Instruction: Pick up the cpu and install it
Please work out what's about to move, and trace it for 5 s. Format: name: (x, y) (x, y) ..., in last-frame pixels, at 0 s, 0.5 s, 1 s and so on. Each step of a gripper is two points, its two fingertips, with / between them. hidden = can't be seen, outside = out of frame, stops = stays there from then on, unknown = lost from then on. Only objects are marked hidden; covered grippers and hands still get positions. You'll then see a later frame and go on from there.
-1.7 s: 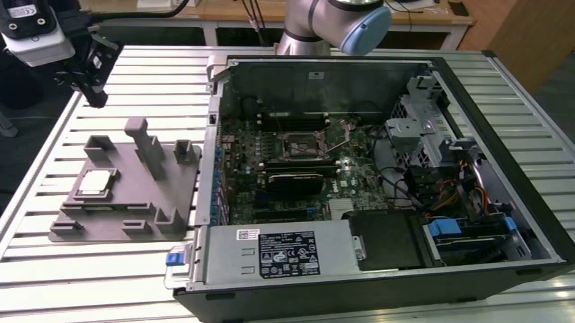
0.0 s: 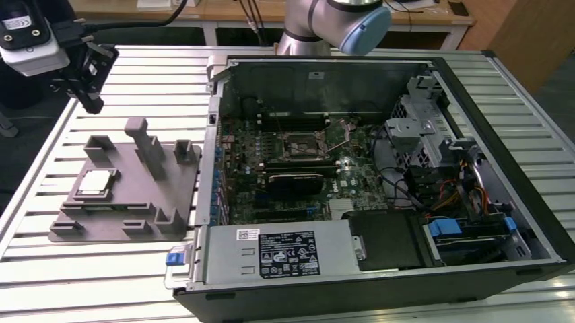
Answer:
gripper: (101, 115)/(101, 115) (100, 116)/(100, 116) (100, 118)/(99, 118) (99, 120)/(98, 120) (98, 122)/(98, 122) (98, 124)/(97, 124) (97, 126)/(97, 126) (96, 128)/(96, 128) (96, 130)/(96, 130) (95, 133)/(95, 133) (94, 135)/(94, 135)

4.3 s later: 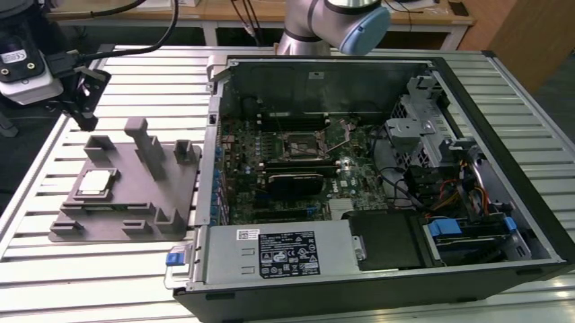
gripper: (96, 132)/(95, 132) (95, 134)/(95, 134) (93, 137)/(93, 137) (93, 139)/(93, 139) (93, 140)/(92, 140) (92, 140)/(92, 140) (92, 140)/(92, 140) (90, 141)/(90, 141) (89, 142)/(89, 142) stops

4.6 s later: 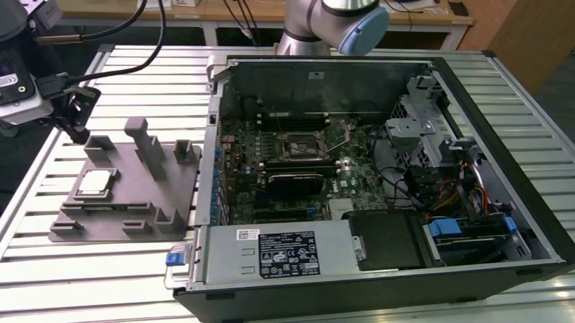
gripper: (88, 144)/(87, 144) (87, 145)/(86, 145) (87, 147)/(86, 147) (87, 148)/(86, 148) (87, 149)/(87, 149) (87, 151)/(87, 151) (88, 155)/(88, 155) (88, 158)/(88, 158) (88, 161)/(88, 161) (89, 164)/(88, 164) (89, 167)/(89, 167)

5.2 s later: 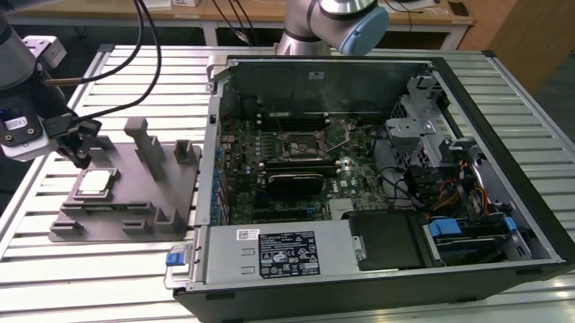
gripper: (89, 168)/(89, 168) (90, 172)/(90, 172) (91, 176)/(91, 176) (93, 179)/(92, 179) (95, 181)/(94, 181) (96, 183)/(96, 183) (97, 184)/(96, 184) (97, 184)/(96, 184) (98, 184)/(95, 184) (105, 184)/(88, 184) (109, 184)/(82, 183)

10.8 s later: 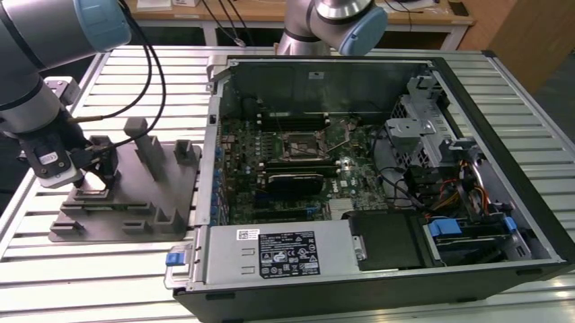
silver CPU chip: (94, 181) (94, 181) (94, 181) (94, 181) (94, 181) (94, 181) (94, 181) (93, 180) (91, 178) (88, 174) (85, 170)
gripper: (112, 187)/(87, 187) (112, 187)/(87, 187) (113, 187)/(87, 187) (114, 186)/(85, 187) (113, 186)/(85, 186) (112, 186)/(87, 187) (112, 186)/(87, 186) (111, 185)/(86, 186) (110, 183)/(85, 184) (107, 180)/(81, 180) (104, 175)/(78, 176)

